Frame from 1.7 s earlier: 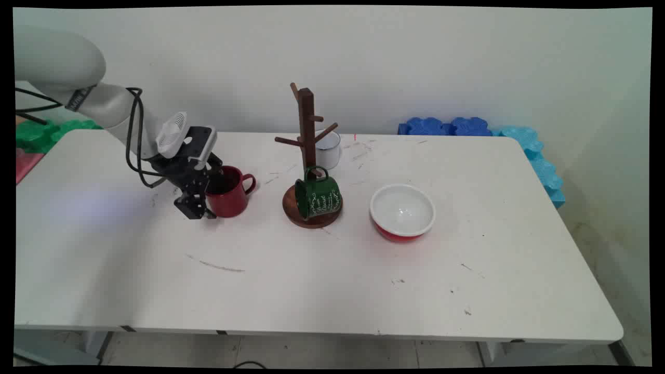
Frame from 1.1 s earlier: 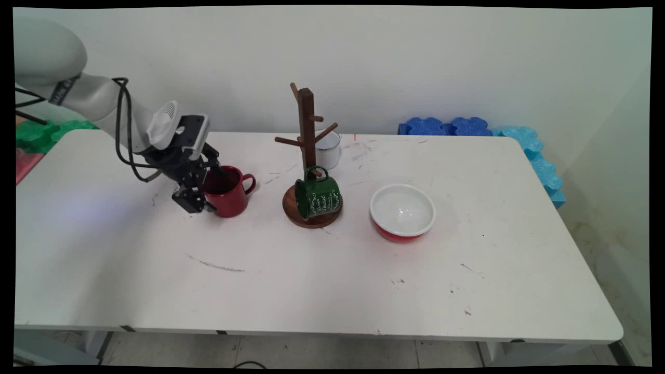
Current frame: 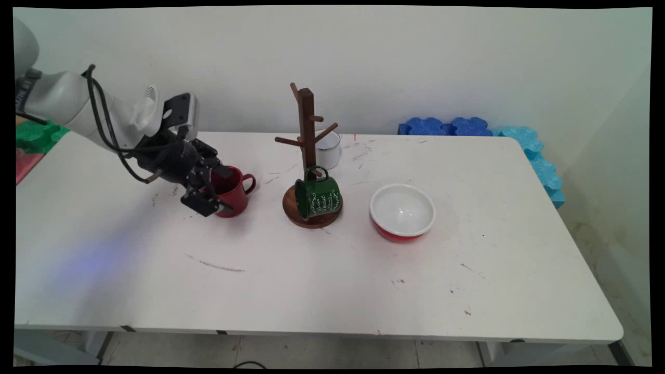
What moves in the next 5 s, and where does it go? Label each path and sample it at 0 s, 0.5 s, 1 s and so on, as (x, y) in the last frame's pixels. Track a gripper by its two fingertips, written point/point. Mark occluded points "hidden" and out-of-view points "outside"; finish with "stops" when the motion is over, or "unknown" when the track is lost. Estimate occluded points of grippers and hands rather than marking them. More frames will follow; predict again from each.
black robot gripper: (230, 208)/(231, 175) (247, 207)/(241, 177) (263, 207)/(252, 180) (281, 210)/(265, 185) (295, 214)/(280, 191) (305, 217)/(290, 194) (313, 218)/(298, 195) (319, 218)/(305, 195) (325, 216)/(310, 195) (324, 213)/(314, 200) (321, 210)/(318, 204)

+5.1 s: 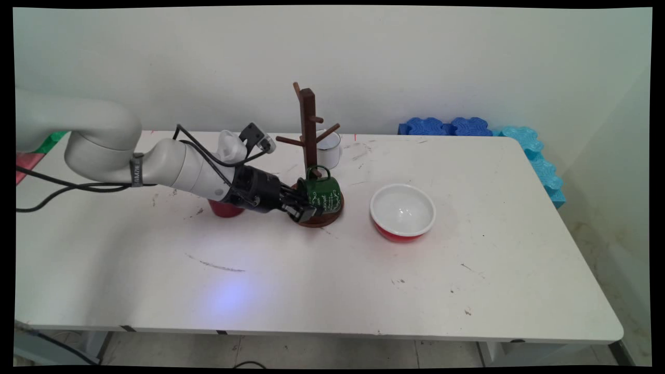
green mug: (319, 194) (322, 194) (322, 193) (322, 193) (324, 195) (326, 199) (322, 202) (317, 205) (297, 202) (276, 200) (256, 202)
black robot gripper: (321, 210)/(318, 205) (323, 208)/(320, 204) (322, 207)/(319, 203) (321, 207)/(318, 203) (323, 211)/(320, 207) (325, 216)/(322, 211) (320, 221)/(317, 216) (314, 226)/(312, 220) (291, 224)/(290, 217) (267, 221)/(268, 215) (243, 222)/(245, 215)

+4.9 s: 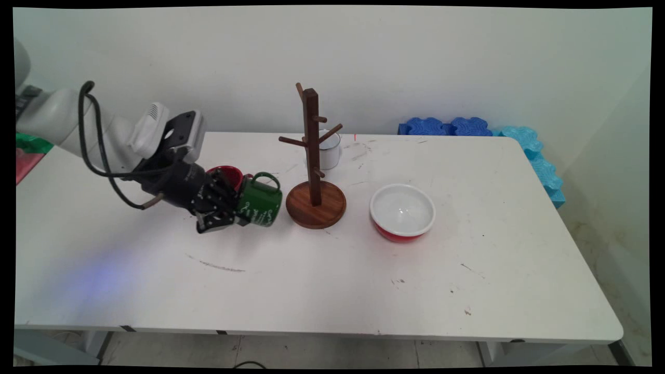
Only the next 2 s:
green mug: (259, 202) (238, 205) (220, 209) (210, 217) (205, 222)
black robot gripper: (246, 221)/(247, 215) (225, 223)/(226, 217) (205, 227)/(207, 221) (193, 235)/(196, 229) (187, 240)/(190, 234)

